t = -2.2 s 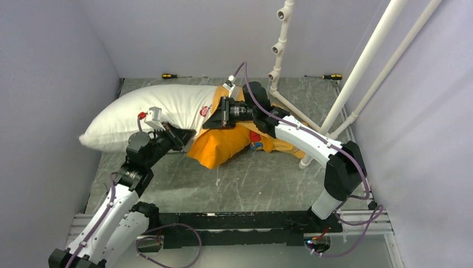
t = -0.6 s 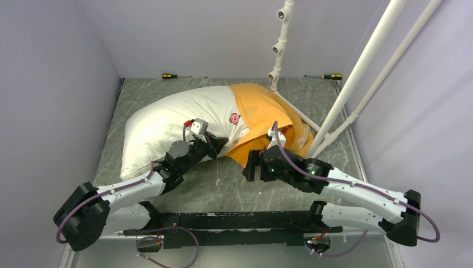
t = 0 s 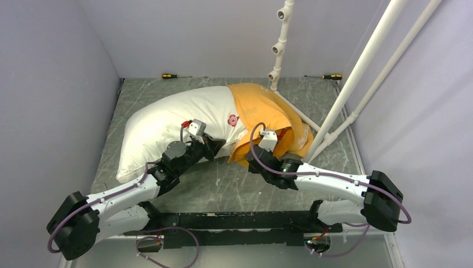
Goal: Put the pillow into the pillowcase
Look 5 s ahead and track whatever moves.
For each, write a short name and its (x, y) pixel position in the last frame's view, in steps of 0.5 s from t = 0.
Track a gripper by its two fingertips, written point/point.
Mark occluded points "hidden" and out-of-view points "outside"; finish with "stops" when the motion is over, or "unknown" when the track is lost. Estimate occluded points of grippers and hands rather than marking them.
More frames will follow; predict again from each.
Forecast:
white pillow: (189, 124) (191, 121) (189, 121) (188, 128) (188, 133) (189, 136) (188, 138) (186, 139) (187, 135) (187, 131) (188, 130)
orange pillowcase: (268, 124) (266, 121) (268, 127) (262, 138) (260, 147) (261, 153) (257, 149) (251, 143) (250, 135) (250, 126) (250, 122)
robot's left gripper: (225, 140)/(225, 140) (231, 128)/(231, 128) (232, 126)/(232, 126) (228, 141)/(228, 141) (223, 151)/(223, 151) (225, 157)/(225, 157) (225, 158)/(225, 158) (226, 157)/(226, 157) (212, 138)/(212, 138) (223, 144)/(223, 144) (224, 144)/(224, 144)
robot's right gripper: (250, 159)/(251, 160) (212, 156)/(212, 156) (197, 160)/(197, 160) (194, 166)/(203, 154) (220, 118)/(239, 115) (240, 124)/(251, 123) (245, 127)/(246, 127) (208, 126)/(208, 126) (183, 108)/(184, 108) (219, 133)/(236, 132) (259, 143)/(269, 150)

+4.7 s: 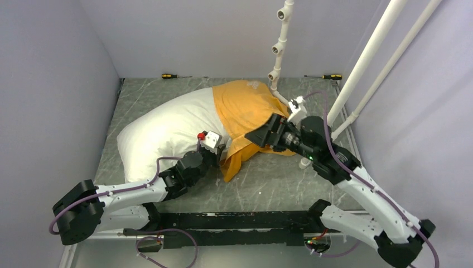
white pillow: (188, 129) (188, 130) (188, 132) (188, 133) (181, 147) (184, 150) (189, 152) (190, 149) (193, 143) (199, 140) (203, 143)
orange pillowcase: (250, 122) (250, 122) (251, 122) (251, 122) (243, 124) (244, 127) (244, 130) (245, 130) (250, 129) (259, 130) (264, 134)
robot's left gripper: (224, 144)/(224, 144) (224, 144)/(224, 144) (224, 143)/(224, 143) (232, 127)/(232, 127) (217, 127)/(217, 127) (198, 118)/(221, 133) (175, 157)/(198, 170) (202, 148)/(202, 148) (201, 129)/(201, 129) (204, 129)/(204, 129) (217, 143)/(217, 143)
robot's right gripper: (246, 134)/(261, 137) (254, 138)/(261, 144) (250, 133)/(251, 133) (227, 118)/(227, 119) (210, 121)/(210, 121) (222, 134)/(223, 134) (225, 135)/(225, 135) (217, 133)/(217, 133) (203, 121)/(203, 122) (213, 152)/(230, 151) (239, 139)/(260, 135)

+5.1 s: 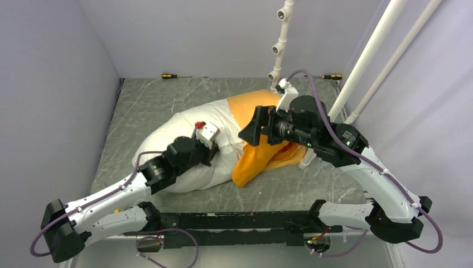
white pillow: (203, 143) (209, 152) (210, 154) (209, 154) (203, 153) (203, 160) (204, 171) (204, 172) stops
orange pillowcase: (265, 134) (275, 149) (277, 151) (276, 149) (254, 123) (241, 112) (243, 114) (243, 114) (243, 114) (246, 112) (247, 111)
robot's left gripper: (221, 147)/(221, 147) (234, 172)/(234, 172) (236, 175)/(236, 175) (236, 175)/(236, 175) (233, 165)/(233, 165) (231, 163)/(231, 163) (219, 145)/(239, 162) (172, 136)/(190, 133) (198, 145)/(198, 145) stops
robot's right gripper: (240, 133)/(261, 130) (231, 123)/(246, 121) (250, 122)/(260, 120) (250, 122)/(251, 122) (210, 123)/(211, 123) (206, 132)/(206, 131) (235, 146)/(235, 146) (235, 145)/(235, 144) (222, 126)/(238, 122) (204, 122)/(217, 115) (212, 113)/(225, 106)

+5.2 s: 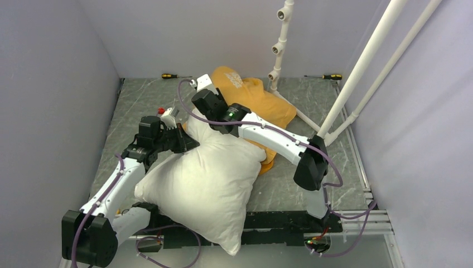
orange pillowcase: (247, 111) (243, 110) (225, 104) (224, 104) (237, 105) (240, 108) (242, 108) (244, 108) (244, 108) (245, 107) (245, 104)
robot's left gripper: (199, 145)/(199, 145) (199, 141)/(199, 141) (192, 130)/(192, 130) (189, 131)/(189, 131) (194, 126)/(194, 126) (176, 116)/(195, 115) (192, 119)/(200, 113) (205, 118)/(209, 116) (212, 116)/(214, 111) (220, 109)/(220, 109) (218, 109)/(218, 109)
robot's right gripper: (214, 110)/(222, 106) (203, 109)/(203, 109) (182, 124)/(182, 123) (183, 128)/(183, 128) (198, 131)/(199, 131) (204, 129)/(205, 129) (212, 120)/(213, 120) (213, 118)/(214, 118) (213, 115)/(214, 115) (210, 123)/(220, 122) (207, 165)/(228, 158)

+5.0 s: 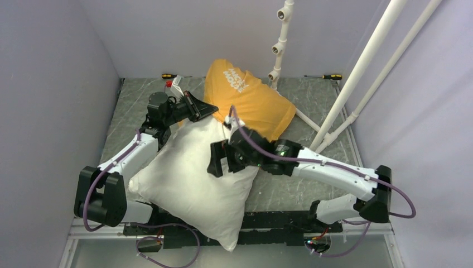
white pillow: (202, 169) (202, 167) (221, 151) (220, 145) (240, 144) (244, 153) (242, 151) (239, 144) (235, 140) (227, 135) (222, 132)
orange pillowcase: (245, 104) (245, 104) (216, 87) (183, 90) (181, 122) (181, 129) (184, 121) (186, 111) (179, 114) (168, 120) (162, 120)
robot's left gripper: (218, 109)/(218, 109) (214, 110)/(214, 110) (218, 102)/(218, 102) (217, 114)/(217, 114) (234, 125)/(234, 125) (228, 144)/(228, 144) (230, 144)/(230, 144) (229, 133)/(229, 133) (195, 140)/(216, 138) (177, 163)/(195, 158) (177, 194)/(195, 181)
robot's right gripper: (208, 169)/(229, 161) (214, 160)/(215, 160) (237, 136)/(238, 135) (244, 128)/(245, 128) (259, 114)/(261, 113) (262, 129)/(287, 130) (259, 176)/(277, 179) (238, 157)/(238, 157) (248, 155)/(248, 155) (242, 148)/(243, 148) (238, 142)/(239, 142)

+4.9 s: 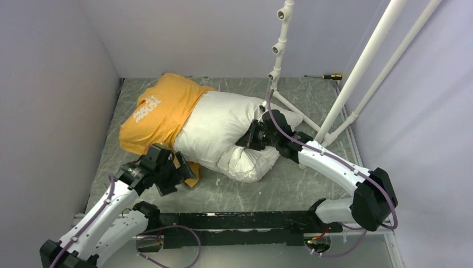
white pillow: (222, 132) (222, 132) (214, 126) (203, 138) (206, 142) (208, 141) (199, 142) (196, 144) (204, 150) stops
orange pillowcase: (162, 120) (162, 120) (152, 114) (154, 168) (154, 174) (154, 174) (154, 173) (156, 179) (155, 188) stops
yellow-handled screwdriver: hidden (109, 195) (116, 209) hidden hidden hidden hidden hidden hidden hidden hidden
robot's left gripper: (177, 189)/(195, 176) (188, 173)/(190, 171) (205, 153)/(205, 153) (237, 177)/(237, 177) (223, 165)/(223, 165) (222, 169)/(222, 169) (241, 179)/(241, 179) (249, 176)/(256, 181) (194, 145)/(215, 148) (172, 159)/(190, 157) (182, 159)/(182, 159)
robot's right gripper: (238, 142)/(239, 143) (238, 142)/(238, 143) (227, 134)/(228, 134) (216, 128)/(216, 128) (236, 122)/(254, 126) (246, 123)/(262, 129) (220, 141)/(220, 141) (215, 148)/(215, 148) (216, 155)/(216, 155) stops

